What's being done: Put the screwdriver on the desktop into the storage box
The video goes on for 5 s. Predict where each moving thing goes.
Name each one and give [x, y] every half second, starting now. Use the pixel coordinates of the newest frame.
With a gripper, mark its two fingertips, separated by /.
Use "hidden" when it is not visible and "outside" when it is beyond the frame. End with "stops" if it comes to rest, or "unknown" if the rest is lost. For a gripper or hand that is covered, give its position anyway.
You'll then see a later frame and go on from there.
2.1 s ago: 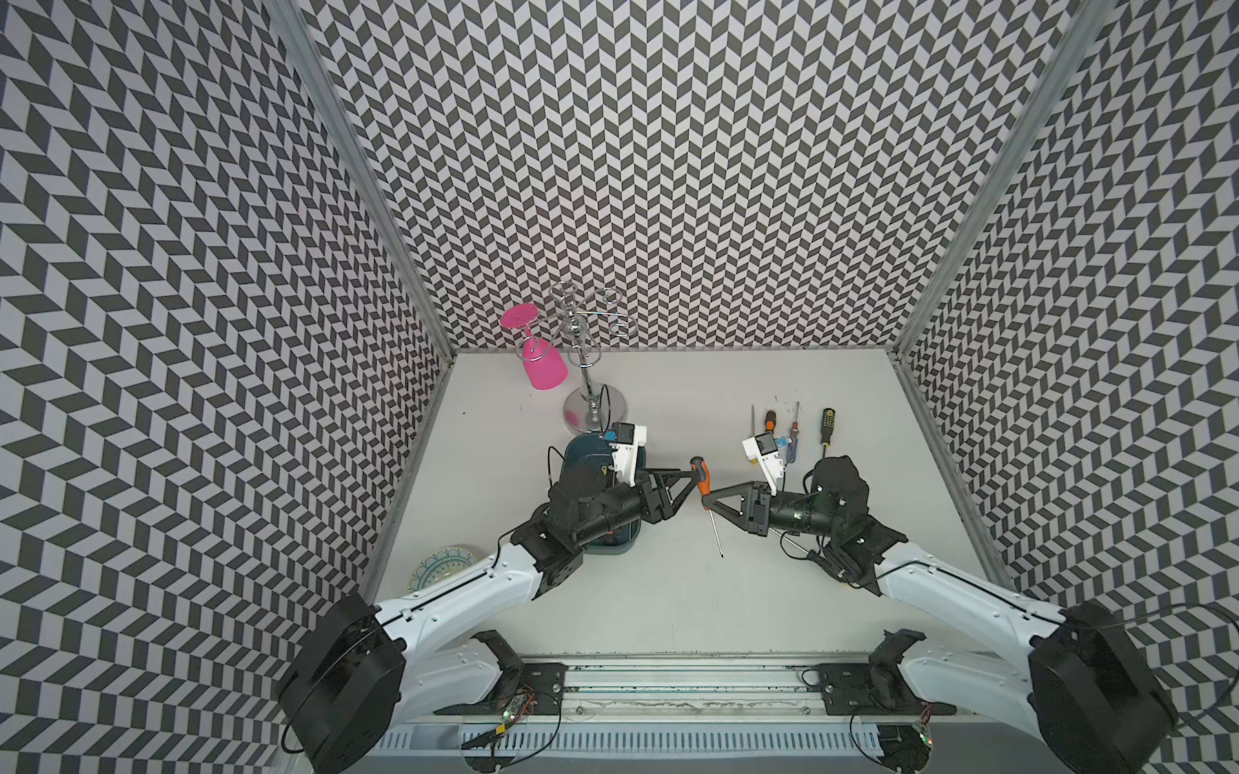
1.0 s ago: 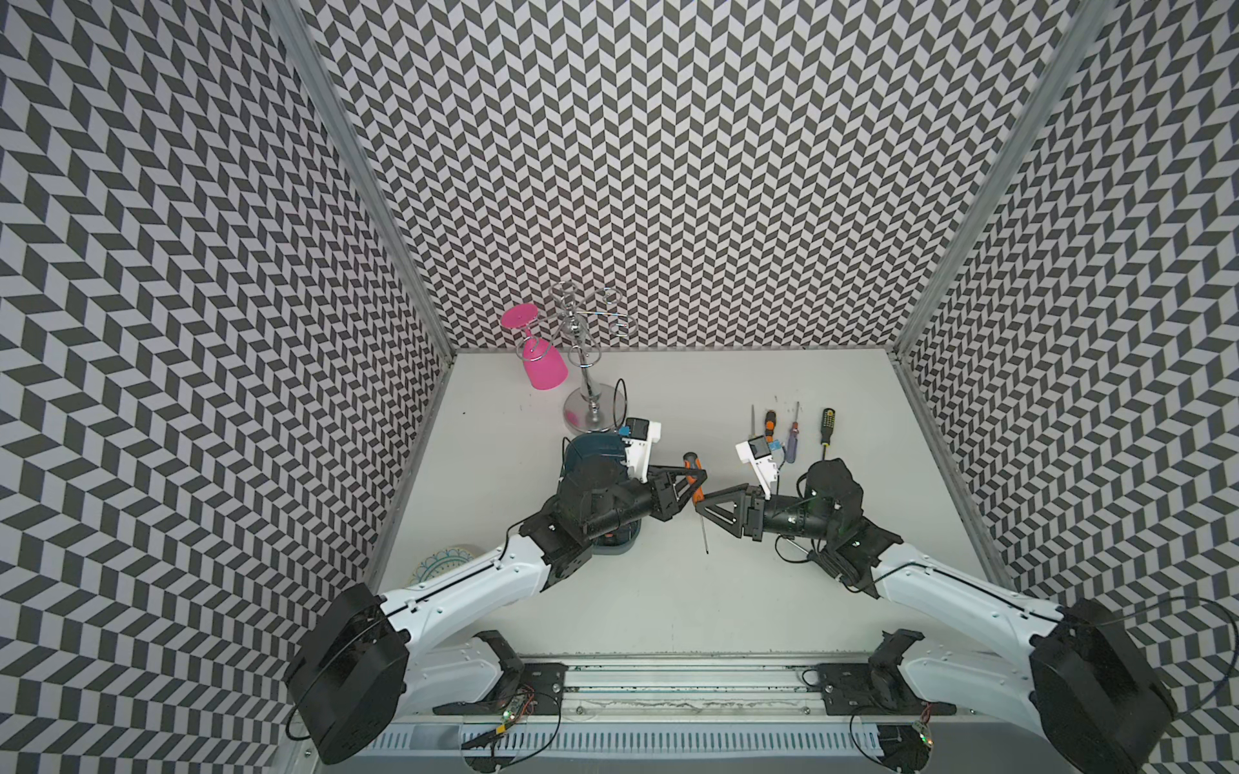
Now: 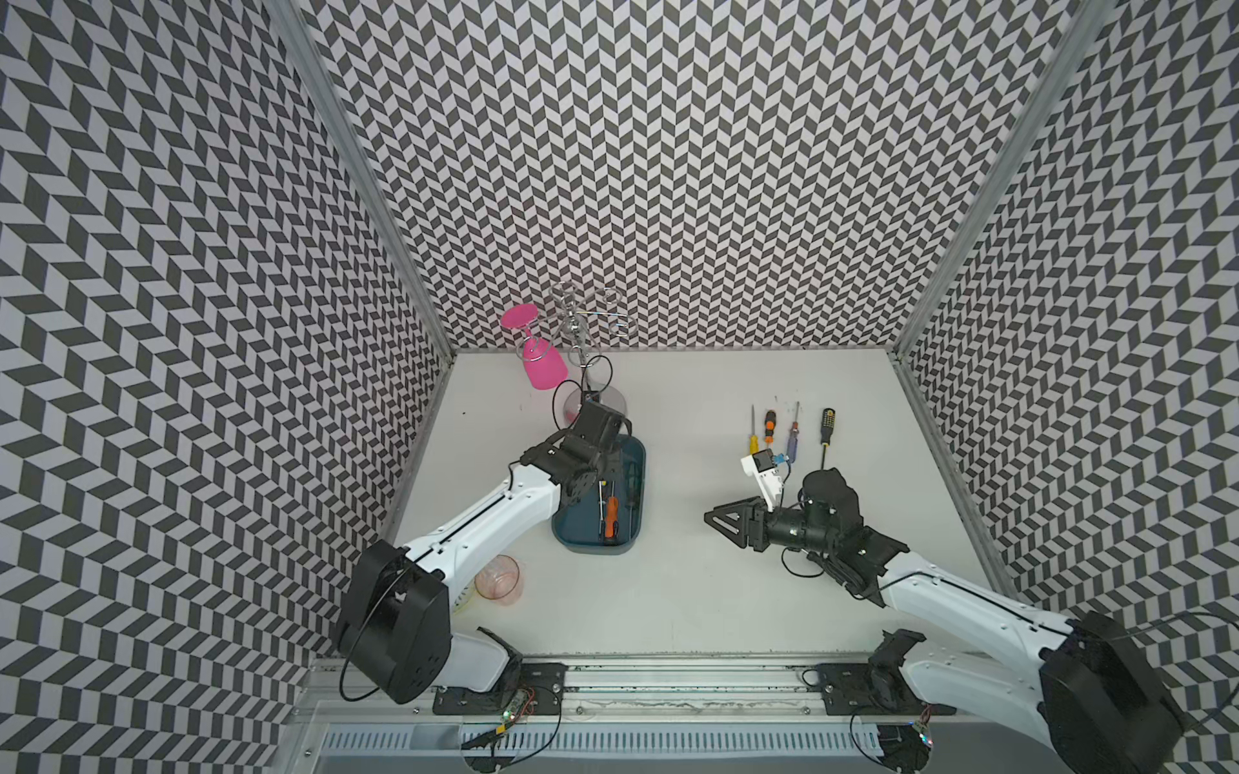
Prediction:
orange and grey screwdriver: [627, 476] hidden hidden hidden hidden hidden hidden [591, 491] stops
robot's left gripper: [592, 453]/[606, 453] [582, 471]/[594, 472] [583, 476]/[595, 478] [580, 477]/[600, 478] [591, 467]/[615, 468] [620, 488]/[646, 489] [637, 508]/[661, 510] [636, 518]/[659, 520] stops
robot's right gripper: [704, 517]/[713, 513] [705, 522]/[714, 517] [706, 524]/[715, 519] [706, 524]/[715, 520] [710, 509]/[724, 506] [750, 496]/[780, 501] [792, 494]/[832, 512] [784, 528]/[821, 543] [775, 536]/[805, 546] [769, 523]/[801, 534] [804, 507]/[829, 532]

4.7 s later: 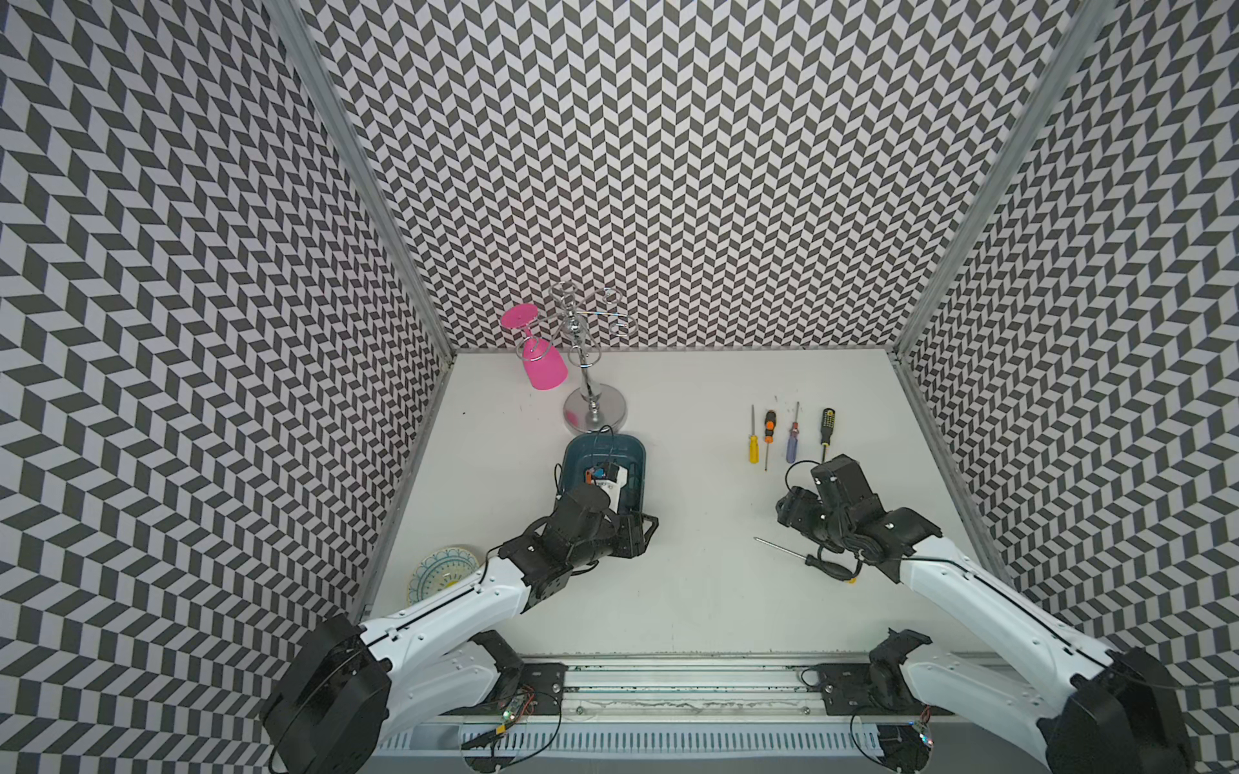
long black screwdriver with yellow end: [815, 561] [815, 561] [815, 561] [814, 560] [813, 559] [808, 554] [761, 526] [709, 494] [656, 463] [629, 480] [626, 488]
robot's left gripper: [635, 521]/[658, 523] [634, 524]/[657, 525] [633, 525]/[655, 527] [632, 527]/[654, 528] [630, 527]/[653, 528] [628, 528]/[651, 528] [625, 525]/[648, 524] [595, 499]/[619, 495] [564, 499]/[591, 490] stops
robot's right gripper: [779, 504]/[809, 522] [815, 502]/[840, 542] [803, 528]/[825, 567] [812, 537]/[830, 577] [816, 545]/[831, 579] [807, 548]/[814, 561] [798, 533]/[802, 541] [760, 474]/[765, 480] [662, 438]/[668, 440] [622, 461]/[630, 462] [623, 475]/[630, 477]

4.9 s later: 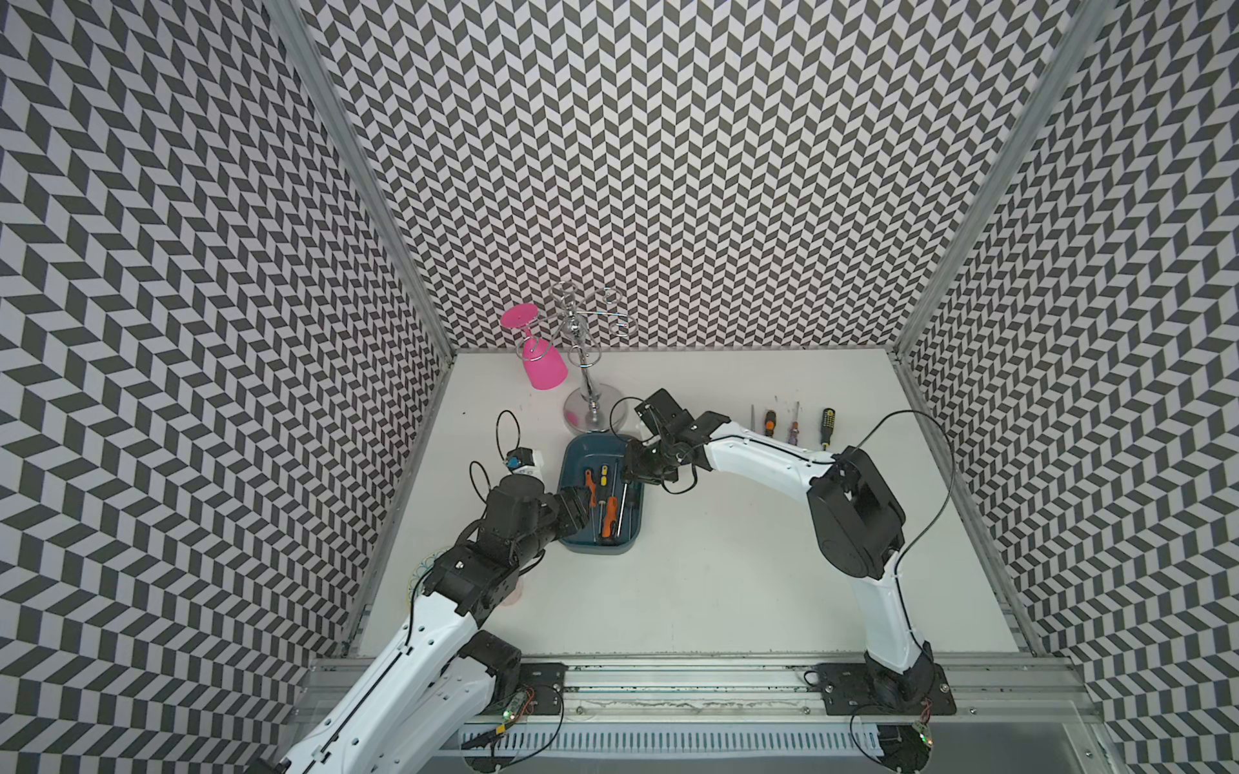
yellow screwdriver: [753, 439] [753, 439] [753, 439] [753, 439] hidden [753, 439] [753, 439] hidden hidden [741, 435] [709, 441]
robot's left gripper: [560, 500]/[588, 490] [559, 500]/[587, 490] [559, 500]/[587, 490] [571, 503]/[599, 494] [604, 507]/[631, 501] [643, 501]/[669, 498] [645, 501]/[671, 499] [643, 500]/[669, 498] [640, 501]/[667, 498] [634, 485]/[661, 482] [642, 480]/[664, 480]
robot's right gripper: [622, 474]/[629, 475] [620, 474]/[628, 476] [616, 469]/[628, 472] [630, 464]/[642, 466] [708, 453]/[722, 456] [743, 433]/[759, 438] [744, 439]/[760, 443] [747, 453]/[762, 457] [749, 455]/[756, 457] [742, 450]/[750, 452] [702, 483]/[707, 482]

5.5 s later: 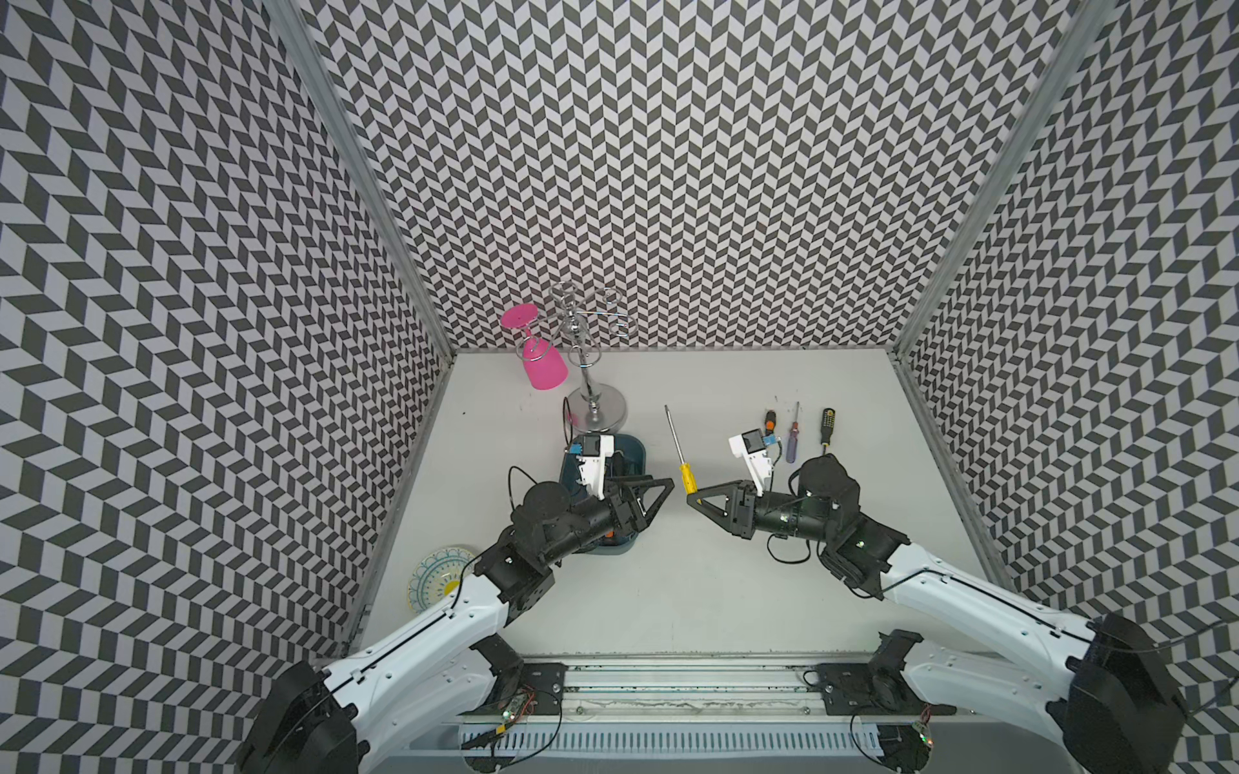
yellow screwdriver: [681, 457] [674, 459] [668, 466] [674, 466] [619, 474] [589, 503] [582, 506] [582, 507] hidden hidden hidden
robot's left gripper: [654, 479]/[673, 484] [668, 481]/[682, 487] [677, 485]/[682, 488] [678, 486]/[682, 487] [621, 478]/[627, 477] [585, 496]/[591, 496] [575, 502]/[581, 503] [571, 505]/[588, 507] [582, 487]/[603, 488] [597, 489]/[620, 489] [624, 498]/[648, 500]
robot's right gripper: [688, 499]/[691, 497] [681, 503]/[683, 500] [676, 510]/[678, 508] [676, 515]/[680, 510] [691, 517]/[700, 512] [704, 529]/[714, 524] [711, 529]/[722, 524] [712, 528]/[722, 524] [718, 521]/[731, 517] [726, 490]/[741, 490] [746, 458]/[766, 462]

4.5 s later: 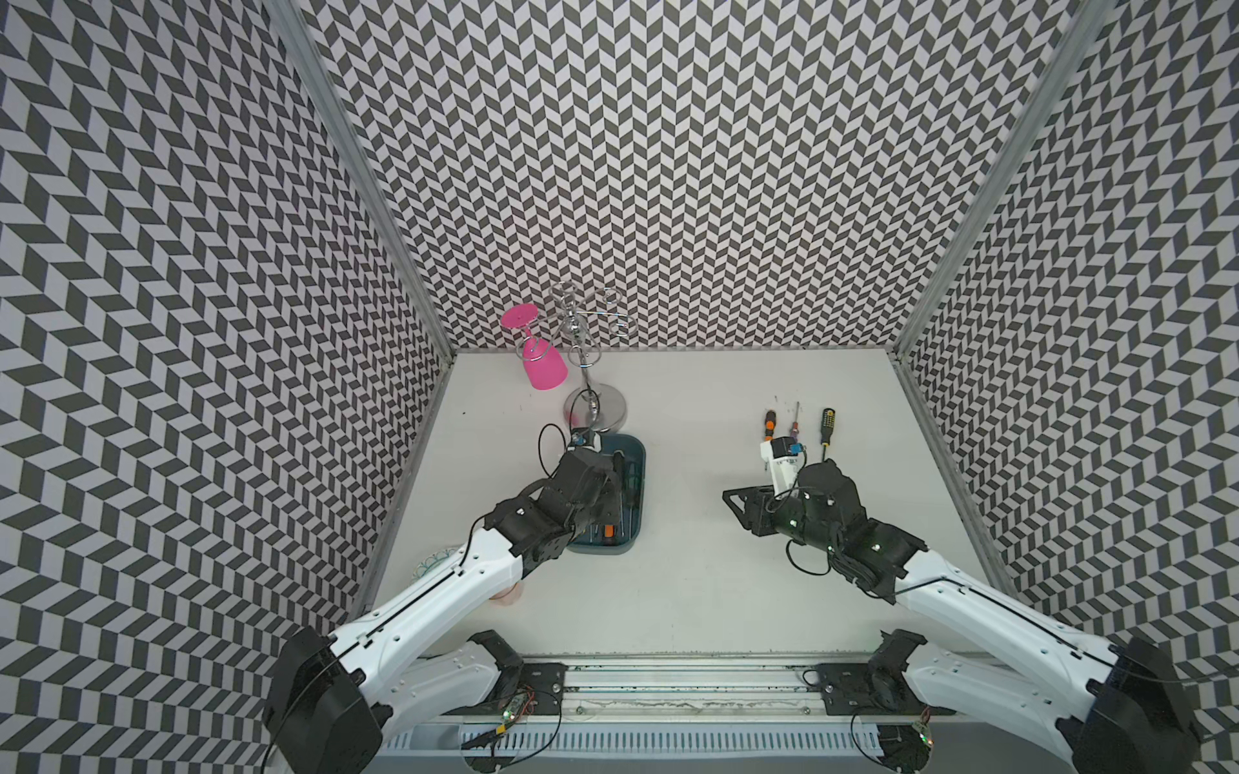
orange and black screwdriver: [769, 433] [769, 433] [769, 433] [769, 433] [768, 434] [766, 436] [765, 437] [742, 457] [718, 478] [704, 489] [692, 500]
robot's left gripper: [596, 489]/[618, 488] [623, 498]/[646, 499] [632, 503]/[656, 506] [628, 511]/[652, 514] [629, 510]/[652, 513] [630, 511]/[653, 513] [630, 505]/[655, 507] [645, 487]/[669, 488] [662, 480]/[683, 484] [674, 482]/[692, 490] [686, 487]/[699, 494]
robot's right gripper: [725, 493]/[739, 492] [746, 459]/[765, 464] [753, 439]/[773, 445] [762, 427]/[780, 433] [762, 433]/[776, 437] [761, 434]/[769, 436] [760, 436]/[767, 438] [750, 447]/[756, 448] [713, 484]/[717, 482] [699, 497]/[702, 494] [689, 507]/[691, 504]

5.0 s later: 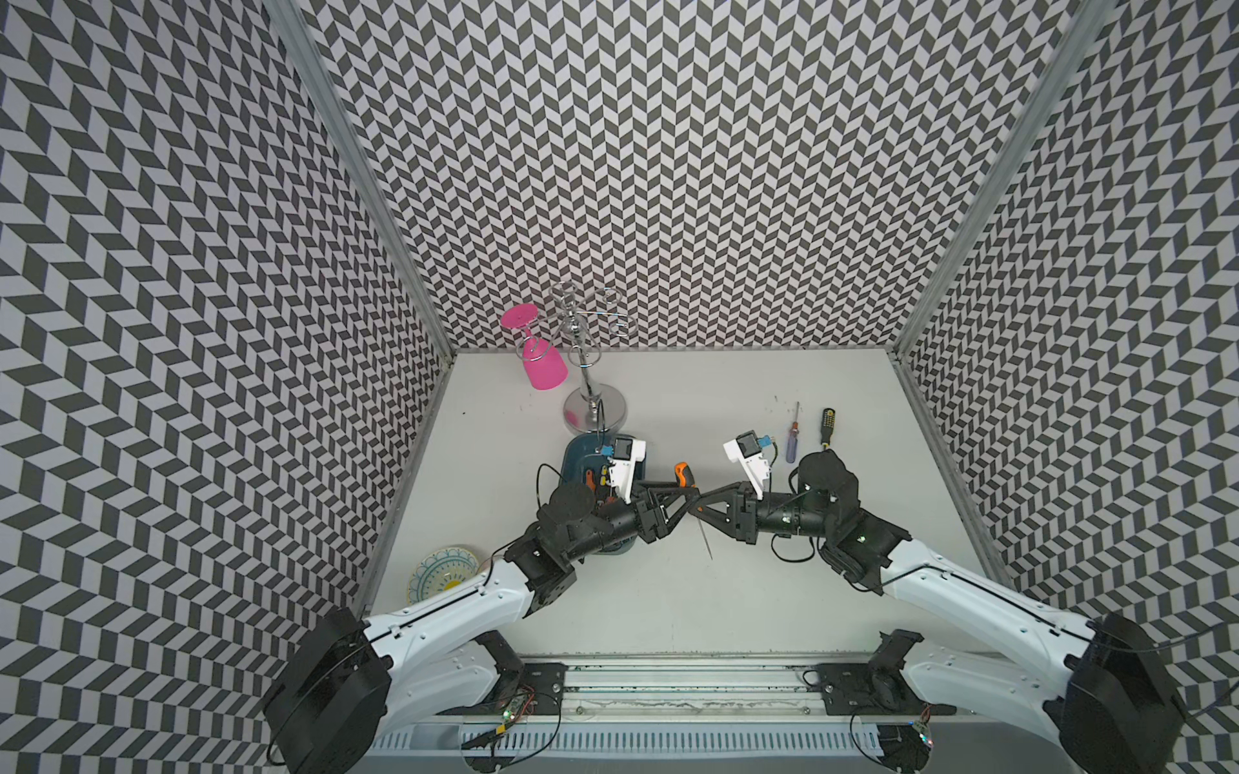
orange and black screwdriver: [691, 501] [689, 503] [672, 498] [633, 484] [614, 484] [606, 482] [606, 482] [604, 484] [602, 486] [602, 486] hidden
robot's left gripper: [686, 487]/[699, 493] [691, 489]/[697, 493] [681, 486]/[689, 489] [632, 477]/[642, 478] [601, 468]/[614, 467] [578, 468]/[591, 468] [576, 474]/[588, 475] [576, 479]/[588, 482] [570, 474]/[591, 477] [577, 468]/[603, 469] [606, 474]/[633, 476]
robot's right gripper: [688, 508]/[691, 504] [684, 512]/[687, 508] [687, 518]/[693, 510] [696, 521]/[703, 514] [700, 526]/[708, 519] [703, 529]/[711, 522] [706, 537]/[714, 530] [707, 537]/[715, 531] [707, 539]/[716, 532] [706, 535]/[715, 528] [708, 515]/[721, 508]

